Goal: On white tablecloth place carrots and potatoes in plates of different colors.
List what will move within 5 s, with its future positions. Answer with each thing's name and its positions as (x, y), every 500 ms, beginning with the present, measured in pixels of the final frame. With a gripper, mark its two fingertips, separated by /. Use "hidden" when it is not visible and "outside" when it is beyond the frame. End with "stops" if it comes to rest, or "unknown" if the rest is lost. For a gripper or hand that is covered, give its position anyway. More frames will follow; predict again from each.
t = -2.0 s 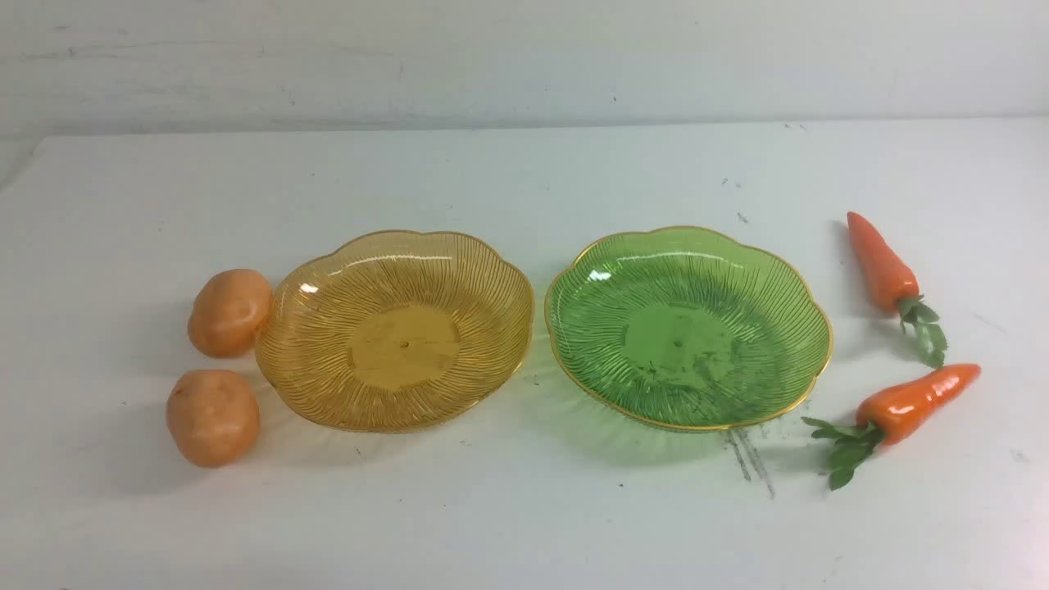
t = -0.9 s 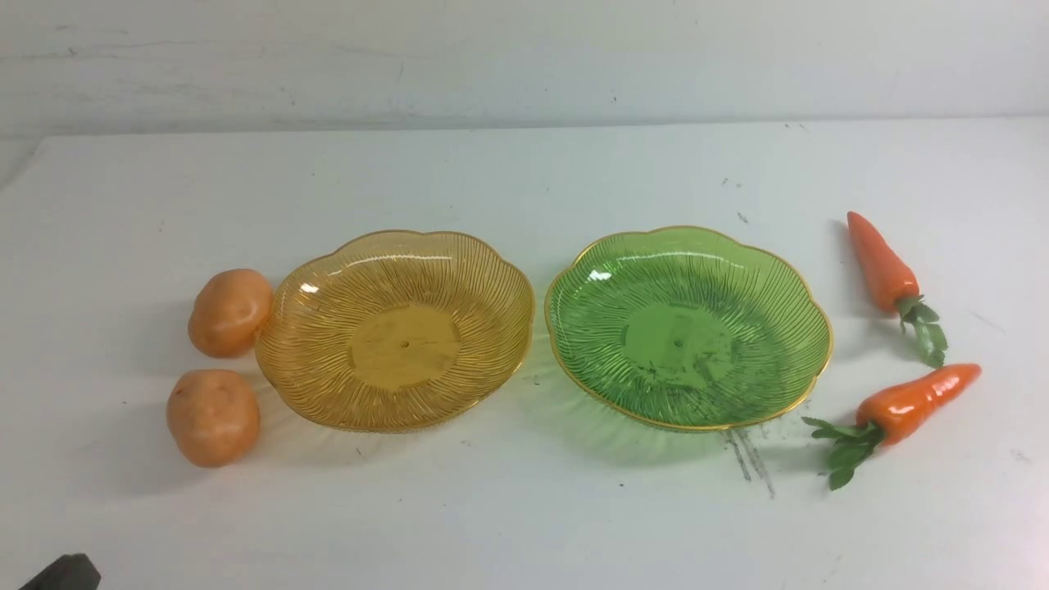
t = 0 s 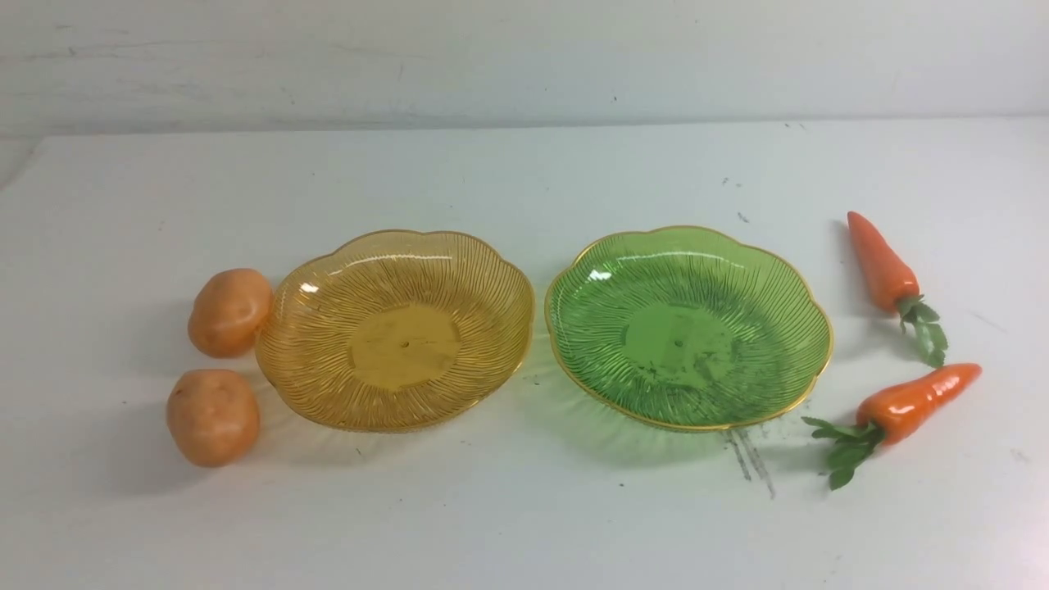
round speckled potato: (213, 418) (213, 418) (213, 418) (213, 418) (233, 398) (282, 348) (331, 299) (374, 281) (389, 294) (400, 297) (406, 297)
robot's left gripper: outside (127, 424)/(127, 424) (153, 371)/(153, 371) (157, 370)/(219, 365) (151, 408)/(242, 401) (155, 416)/(236, 410) (146, 285)/(233, 279) (358, 304)/(426, 306) (356, 269)/(433, 272) (244, 201)/(250, 202) (199, 229)/(218, 231)
robot's right gripper: outside outside (1028, 425)/(1029, 425) (1021, 426)/(1022, 426) (1014, 423)/(1014, 423) (1001, 416)/(1001, 416) stops

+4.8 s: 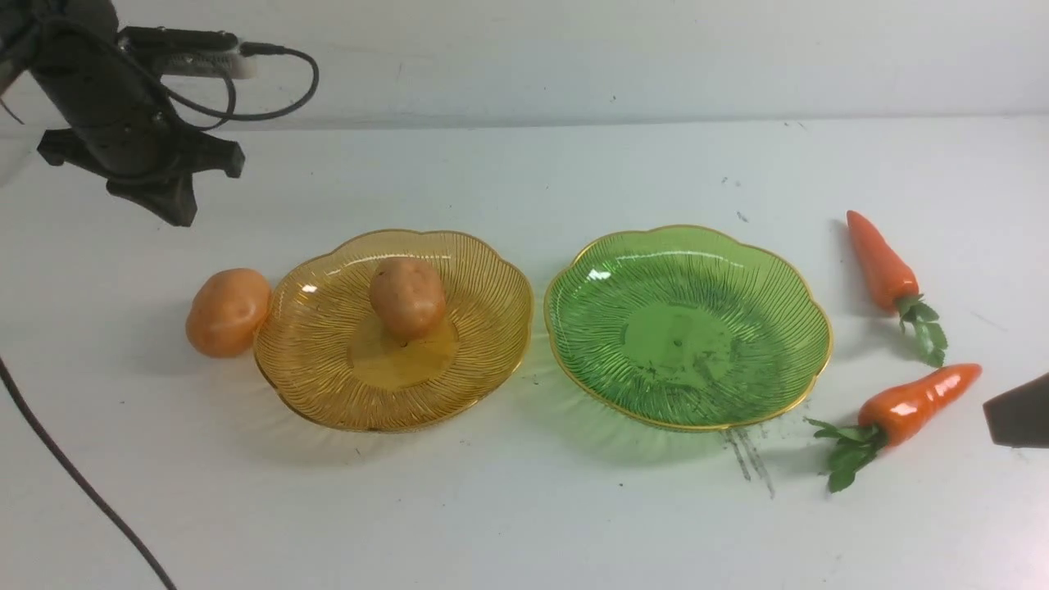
oval potato: (230, 313) (230, 313) (224, 313) (207, 290) (240, 278) (352, 334) (336, 351) (341, 350) stops
orange carrot with green leaves: (898, 415) (898, 415) (898, 415) (898, 415) (898, 415) (898, 415) (898, 415) (898, 415) (898, 415) (898, 415) (923, 441)
robot's left gripper: (189, 215)/(190, 215) (190, 253)/(257, 261) (188, 294)/(260, 303) (186, 304)/(251, 310) (221, 202)/(293, 203) (328, 324)/(395, 333) (301, 329)/(378, 338) (292, 201)/(295, 201) (112, 290)/(112, 290) (100, 348)/(100, 348) (100, 348)/(100, 348)
robot's right gripper: (1001, 421)/(1001, 421) (1000, 421)/(1001, 421) (995, 418)/(995, 418) (995, 418)/(995, 418) (994, 418)/(995, 418) (994, 418)/(995, 418) (994, 408)/(994, 408) outside (962, 352)/(995, 358) (884, 368)/(973, 392) (902, 392)/(947, 402)

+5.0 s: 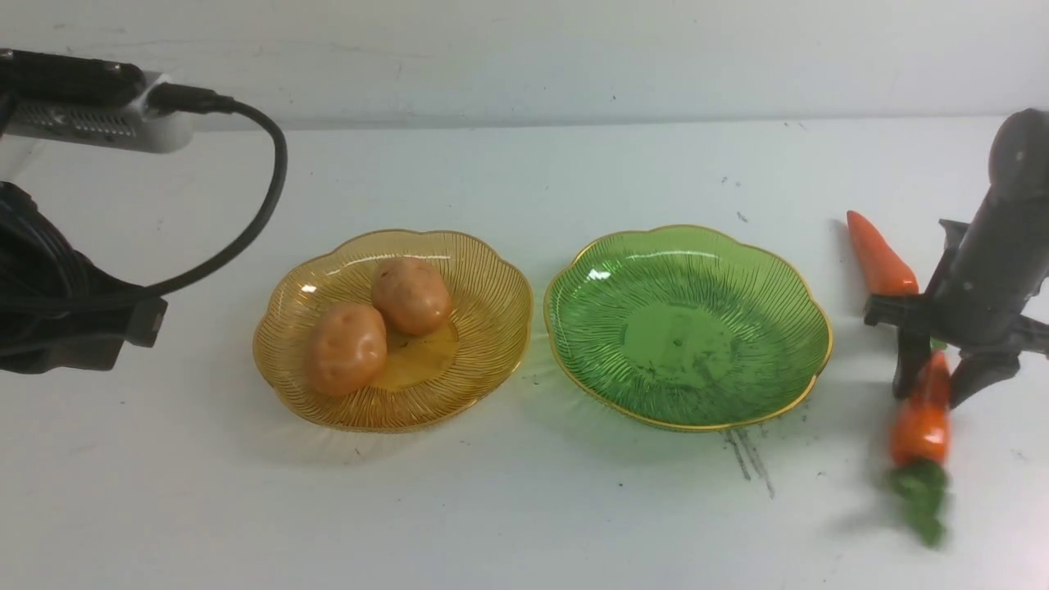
orange carrot with green leaves: (923, 441) (844, 313) (779, 322) (714, 332) (649, 341) stops
orange carrot with green leaves: (893, 284) (893, 284) (893, 284) (893, 284) (893, 284) (877, 287) (876, 242) (815, 208) (748, 273) (723, 328) (715, 336)
robot's left gripper: (100, 348)/(100, 348) (100, 348)/(100, 348) (100, 346)/(100, 346) (100, 346)/(100, 346) (100, 346)/(100, 346) (100, 346)/(100, 346) (100, 346)/(100, 346) (100, 346)/(100, 346) (99, 346)/(99, 346) (84, 337)/(84, 337) (50, 329)/(50, 329)
robot's right gripper: (902, 392)/(947, 402) (817, 238)/(848, 251) (620, 265)/(647, 273) (620, 209)/(683, 221) (875, 123)/(945, 131) (829, 254)/(886, 265) (832, 264)/(864, 271) (814, 61)/(851, 70) (694, 272)/(728, 271) (684, 270)/(751, 268) outside

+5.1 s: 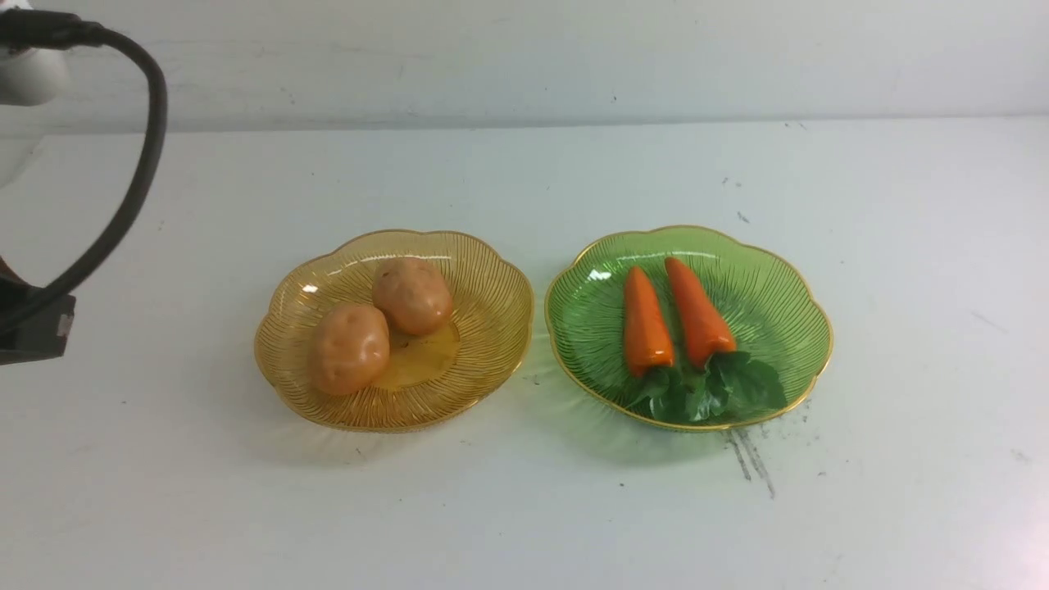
robot's left gripper: (45, 328)/(45, 328) (44, 328)/(44, 328) outside outside outside outside outside stops

